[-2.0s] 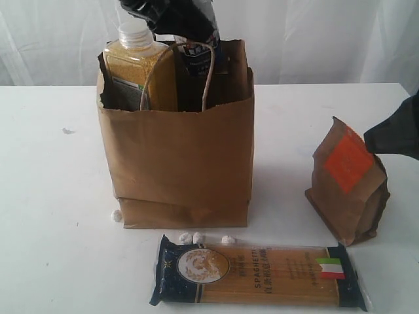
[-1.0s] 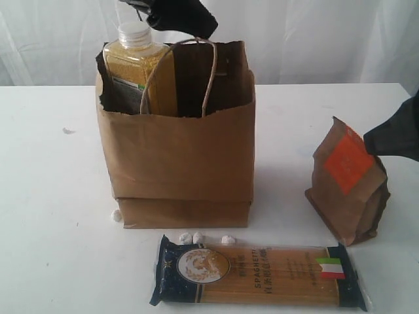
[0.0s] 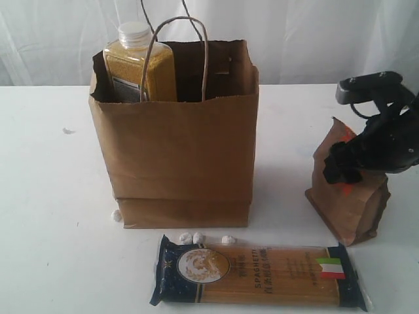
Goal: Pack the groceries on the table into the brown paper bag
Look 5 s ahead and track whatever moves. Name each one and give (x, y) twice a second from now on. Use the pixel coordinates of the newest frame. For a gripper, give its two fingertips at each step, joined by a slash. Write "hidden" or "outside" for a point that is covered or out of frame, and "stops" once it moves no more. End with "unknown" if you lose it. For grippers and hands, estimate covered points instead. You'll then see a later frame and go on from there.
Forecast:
brown pouch with orange label: (348, 183) (349, 150) (335, 84) (290, 38) (244, 46) (242, 64) (227, 75) (229, 118) (229, 126) stops
right gripper: (327, 174)/(348, 160) (332, 142)/(352, 130) (323, 70)/(342, 61) (277, 14)/(297, 6) (227, 20)/(246, 12) (228, 38)/(211, 9) (207, 76)/(175, 46) (206, 88)/(175, 58) (209, 38)/(179, 16) outside outside

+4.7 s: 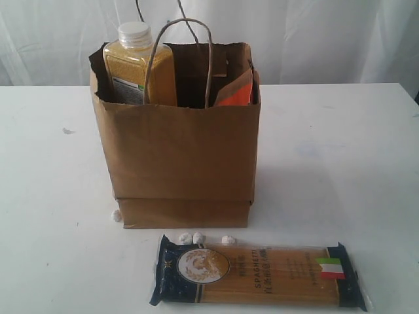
spaghetti packet: (258, 275) (258, 275) (258, 275) (258, 275) (258, 275) (258, 275) (258, 275) (255, 281) (250, 293) (248, 297) (248, 297)
right gripper: outside outside (363, 109)/(403, 156) (352, 130)/(382, 174) (345, 169)/(365, 214) (298, 211)/(314, 212) (254, 244)/(271, 218) (232, 264)/(251, 238) (210, 282)/(231, 251) (201, 272)/(220, 247) (201, 256)/(217, 237)

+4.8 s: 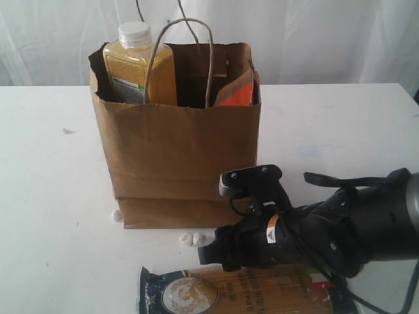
right gripper: (202, 256)/(218, 237) (199, 255)/(215, 237) (192, 245)/(213, 228) (194, 247)/(209, 236) (207, 244)/(216, 237) (206, 200)/(217, 189) (192, 131)/(207, 112) (200, 61)/(217, 40) (268, 54)/(285, 45) (243, 245)/(265, 218) (205, 256)/(227, 230)

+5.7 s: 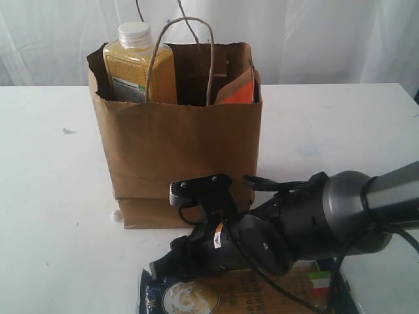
right gripper: (153, 271)/(174, 247) (160, 248)/(180, 230) (157, 247)/(169, 240) (152, 234)/(161, 228) (199, 138)/(208, 133) (224, 12)/(232, 9) (177, 44)/(186, 38) outside (296, 46)/(314, 39) (283, 162)/(313, 189) (233, 208)/(262, 222)

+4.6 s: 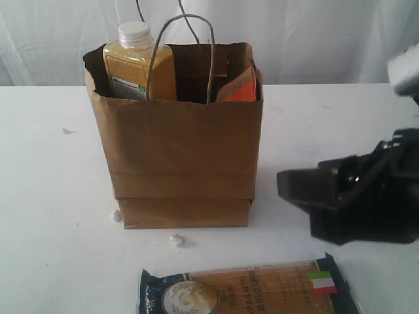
right gripper: (280, 185)/(313, 219) (222, 214)/(249, 223) (163, 243)/(185, 227) (136, 254)/(157, 231) (135, 255)/(150, 241) (147, 217)/(156, 210) (190, 90)/(198, 85) (216, 24)/(228, 23) (219, 27)/(236, 32) (228, 42)/(249, 53) (316, 196)/(324, 229)

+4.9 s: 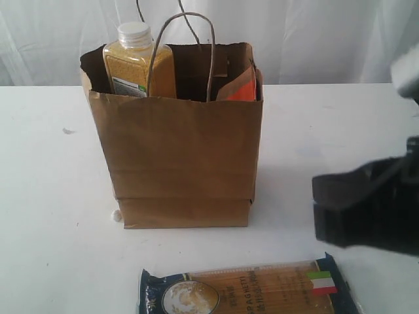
left gripper: outside outside outside outside outside outside outside outside outside (28, 275)/(34, 248) (79, 254)/(68, 237)
right gripper: (315, 191)/(318, 221) (322, 218)/(352, 263) (323, 212)/(352, 275) (344, 208)/(382, 306) (393, 226)/(417, 313) (407, 228)/(418, 313) (404, 234)/(418, 313) stops

